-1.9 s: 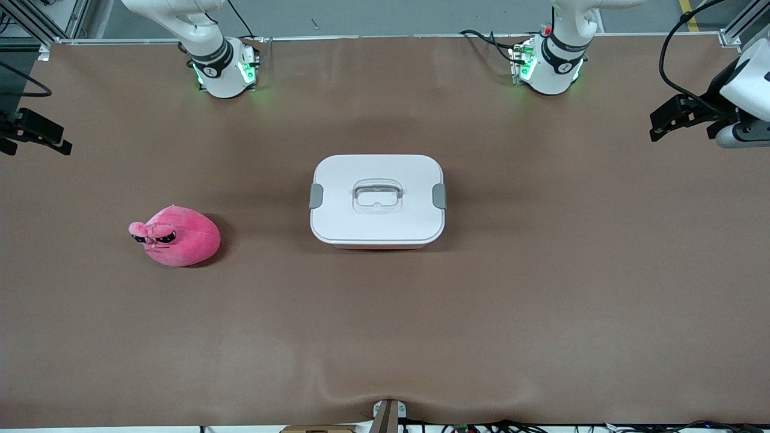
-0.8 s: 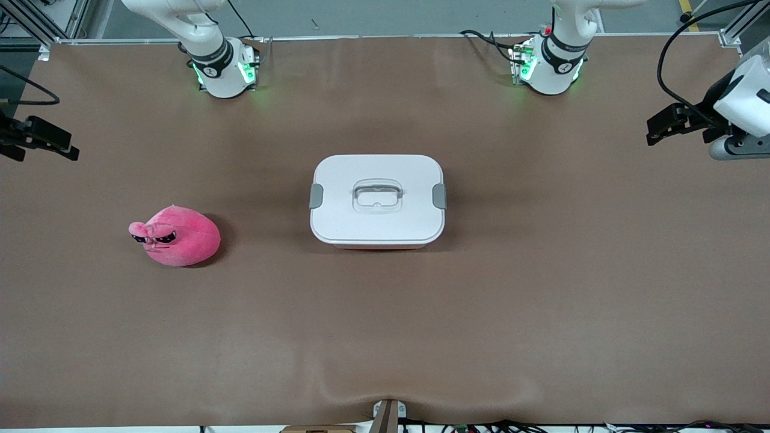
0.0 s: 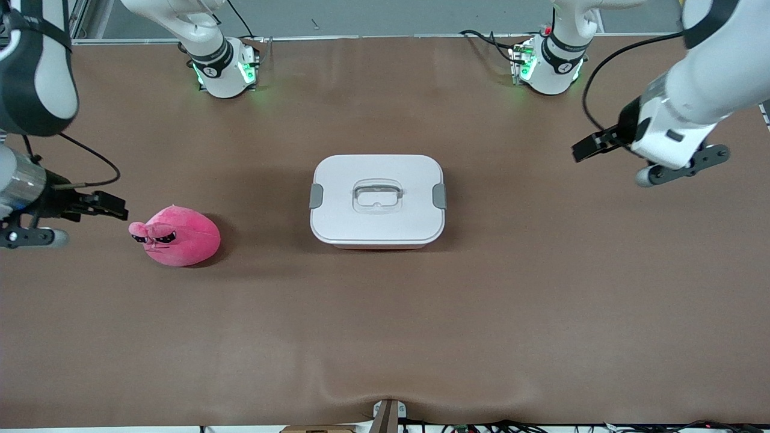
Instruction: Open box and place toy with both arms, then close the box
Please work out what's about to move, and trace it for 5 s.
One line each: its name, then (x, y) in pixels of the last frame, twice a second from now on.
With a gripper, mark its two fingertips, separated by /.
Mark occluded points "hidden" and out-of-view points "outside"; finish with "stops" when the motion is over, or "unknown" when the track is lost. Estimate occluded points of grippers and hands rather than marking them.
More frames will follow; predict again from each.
robot's left gripper: (577, 157)/(619, 143) (515, 167)/(552, 146) (467, 170)/(495, 143) (425, 171)/(444, 140) (391, 181)/(402, 149) (380, 187)/(385, 157) (377, 193)/(378, 164) (373, 196)/(374, 173) (374, 196)/(374, 180) (374, 191)/(374, 187) (372, 190)/(373, 188)
robot's right gripper: (80, 217)/(124, 216) (127, 236)/(165, 233) (141, 233)/(173, 228) (155, 232)/(161, 231) (157, 233)/(159, 232) (147, 229)/(149, 229) (139, 226)/(141, 226) (142, 229)/(144, 228) (147, 224)/(149, 223) (154, 223)/(155, 222) (154, 222)/(156, 222)

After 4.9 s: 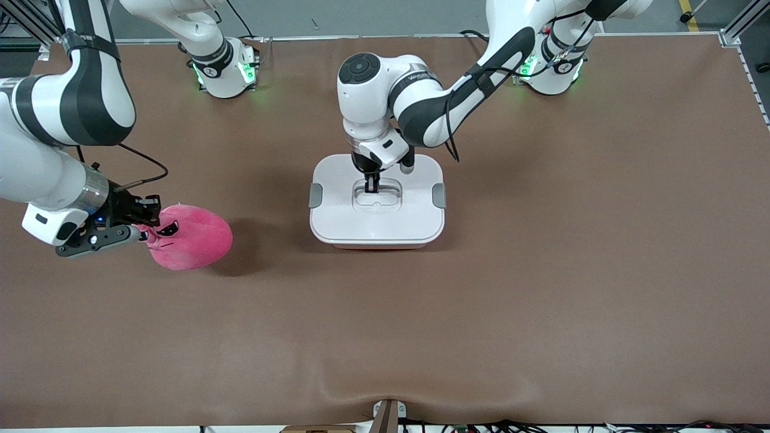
pink plush toy: (188, 237) (193, 235) (198, 234) (229, 219) (292, 200) (346, 175) (361, 174) (355, 178) (347, 190) (342, 196) (341, 198)
white box lid with grey handle: (378, 198) (380, 192) (382, 185) (422, 191) (480, 212) (528, 231) (549, 239) stops
robot's left gripper: (373, 191)/(373, 189) (369, 185)/(369, 182) (373, 174)/(373, 172) (419, 180)/(420, 178) (481, 208)/(482, 205) (531, 227)/(533, 224) (559, 239)/(560, 236) stops
robot's right gripper: (154, 223)/(156, 222) (154, 223)/(155, 222) (161, 217)/(163, 216) (198, 198)/(200, 197) (283, 176)/(285, 175) (342, 140)/(343, 139) (347, 157)/(348, 155) (348, 161)/(348, 160) (340, 167)/(340, 166) (329, 175)/(329, 174) (328, 176)/(328, 175)

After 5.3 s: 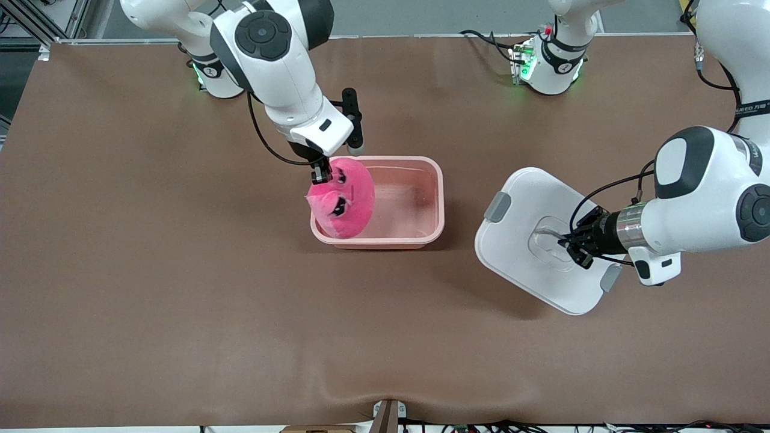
pink plush toy: (342, 198) (378, 207) (390, 207) (387, 207) (387, 207) (387, 207) hidden hidden hidden hidden hidden
white box lid with grey handle: (552, 241) (550, 241) (538, 238) (493, 232) (478, 234) (454, 225) (412, 200) (390, 198) (379, 203) stops
robot's left gripper: (561, 243)/(563, 241) (559, 243)/(560, 240) (548, 241)/(549, 238) (501, 234)/(502, 231) (485, 235)/(486, 233) (460, 225)/(460, 223) (411, 194)/(411, 191) (384, 193)/(384, 190) (374, 192)/(374, 190) stops
robot's right gripper: (328, 178)/(328, 173) (328, 190)/(325, 158) (318, 197)/(319, 159) (261, 205)/(281, 169) (195, 208)/(232, 181) (103, 204)/(150, 188) (45, 183)/(93, 181) (40, 175)/(85, 177) (37, 175)/(83, 177) (37, 180)/(84, 177) (29, 180)/(77, 177)

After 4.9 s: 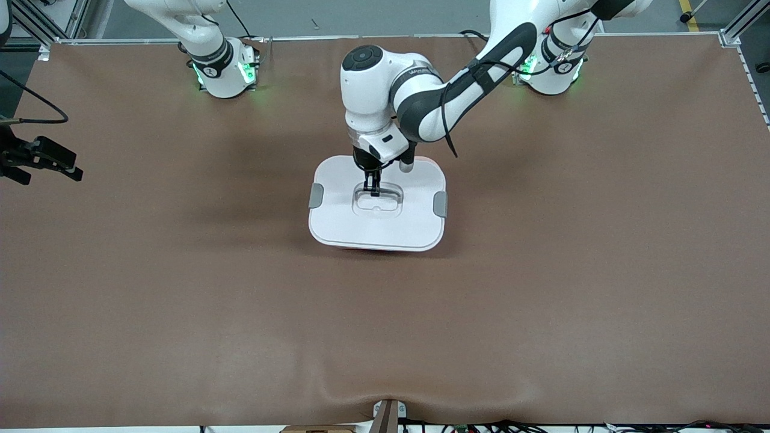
robot's left gripper: (374, 195)/(375, 192) (375, 193)/(375, 191) (375, 190)/(376, 188) (376, 189)/(376, 187) (376, 190)/(376, 188) (380, 199)/(384, 179) (383, 202)/(387, 175) (401, 201)/(403, 171) (448, 221)/(457, 186) (500, 231)/(523, 198) (564, 238)/(597, 211)

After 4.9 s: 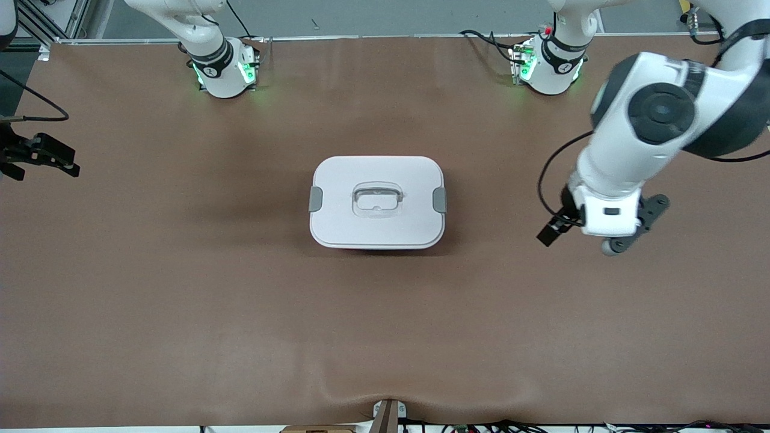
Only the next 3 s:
robot's left gripper: (545, 239)/(574, 210) (600, 230)/(640, 210) (629, 212)/(678, 200) (649, 180)/(702, 173) (639, 148)/(689, 144) stops

